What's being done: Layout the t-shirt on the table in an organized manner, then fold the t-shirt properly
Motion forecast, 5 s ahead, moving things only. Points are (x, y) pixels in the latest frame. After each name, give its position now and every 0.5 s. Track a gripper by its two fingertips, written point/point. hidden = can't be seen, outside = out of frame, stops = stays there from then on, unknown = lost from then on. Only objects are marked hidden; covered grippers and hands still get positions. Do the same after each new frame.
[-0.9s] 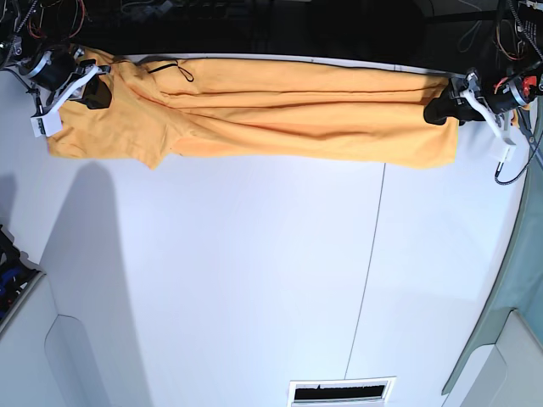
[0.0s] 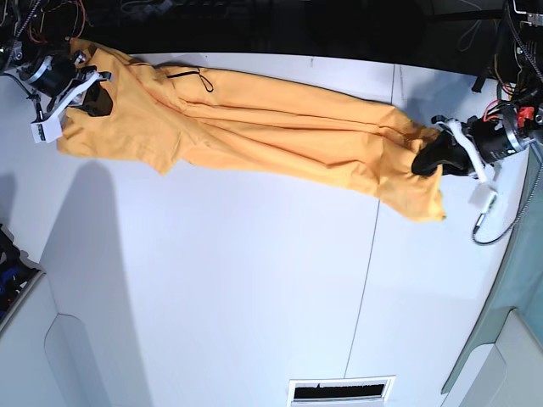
orange t-shirt: (242, 128) (208, 121) (190, 116) (192, 115) (196, 116) (205, 117) (192, 139) (218, 141) (247, 140) (255, 140) (255, 138)
robot's left gripper: (413, 173)/(410, 171) (290, 122)/(287, 119) (268, 135)/(246, 116) (256, 122)/(236, 103) (263, 150)/(243, 134) (349, 184)/(328, 172) (349, 134)/(330, 124) (302, 121)/(282, 111) (302, 123)/(282, 113) (316, 129)/(296, 120) (380, 145)/(362, 136)
robot's right gripper: (112, 119)/(112, 119) (113, 115)/(113, 115) (123, 127)/(101, 129) (54, 142)/(33, 138) (80, 109)/(62, 104) (97, 116)/(95, 116) (73, 167)/(71, 167) (163, 175)/(161, 176) (295, 130)/(292, 133) (325, 131)/(303, 150) (270, 185)/(248, 197)

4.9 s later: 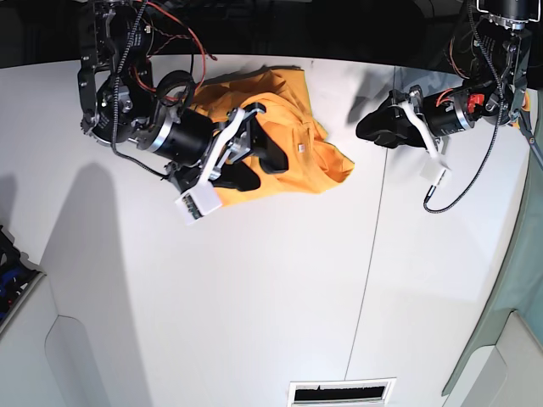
orange t-shirt: (255, 138) (256, 136) (258, 134) (257, 133) (260, 135) (286, 163) (307, 158) stops
robot's left gripper: (374, 143)/(356, 135) (376, 168)/(356, 154) (418, 209)/(398, 194) (289, 125)/(280, 110) (299, 126)/(290, 115) (324, 227)/(314, 217) (315, 226)/(306, 215) (373, 207)/(364, 195) (392, 92)/(382, 79) outside outside
robot's right gripper: (287, 171)/(263, 186) (267, 134)/(266, 135) (266, 174)/(266, 174) (217, 241)/(217, 241) (219, 230)/(219, 230) (235, 182)/(234, 182) (269, 166)/(269, 166) (199, 158)/(199, 158) (180, 67)/(180, 67) outside outside

